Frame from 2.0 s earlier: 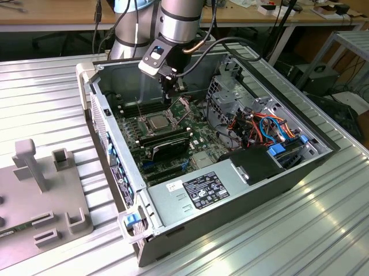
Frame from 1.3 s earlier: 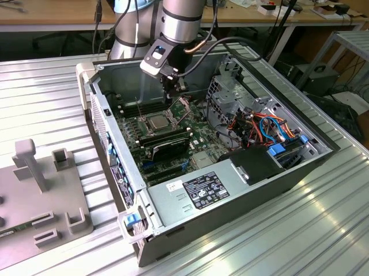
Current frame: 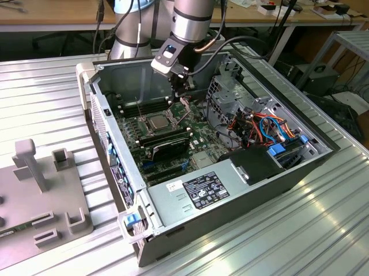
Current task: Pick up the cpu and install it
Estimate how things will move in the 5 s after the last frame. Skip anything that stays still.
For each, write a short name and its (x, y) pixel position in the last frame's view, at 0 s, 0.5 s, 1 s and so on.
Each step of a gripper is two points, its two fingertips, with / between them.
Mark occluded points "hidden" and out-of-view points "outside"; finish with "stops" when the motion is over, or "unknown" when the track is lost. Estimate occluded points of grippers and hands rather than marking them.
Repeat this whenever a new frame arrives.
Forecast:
gripper: (176, 100)/(176, 100) (180, 99)/(180, 99) (184, 99)/(184, 98) (187, 98)/(187, 98) (187, 98)/(187, 98) (188, 98)/(188, 98) (192, 97)/(192, 97) (194, 97)/(194, 97) (194, 100)/(194, 100) stops

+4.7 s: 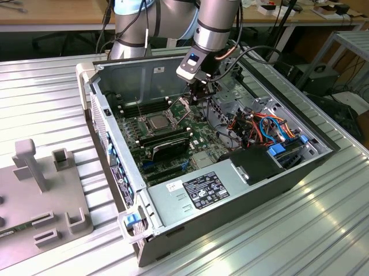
metal CPU socket retention frame: (179, 111) (179, 111) (179, 111) (178, 111) (176, 112) (174, 112) (172, 113) (170, 113) (166, 115) (162, 118) (158, 121)
gripper: (194, 103)/(194, 103) (194, 103)/(194, 103) (193, 103)/(193, 103) (192, 103)/(192, 103) (191, 104)/(191, 103) (189, 104)/(189, 104) (186, 105)/(186, 105) (181, 106)/(181, 106) (180, 106)/(179, 106) (176, 107)/(176, 107) (174, 107)/(174, 107)

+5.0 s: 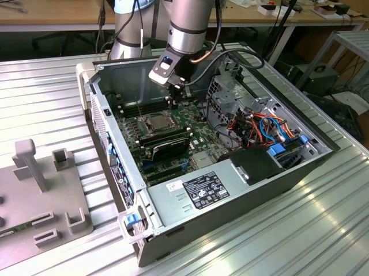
gripper: (174, 107)/(174, 107) (174, 107)/(174, 107) (174, 107)/(174, 107) (174, 107)/(173, 107) (170, 109)/(170, 109) (164, 111)/(163, 111) (159, 113)/(159, 113) (157, 115)/(157, 114) stops

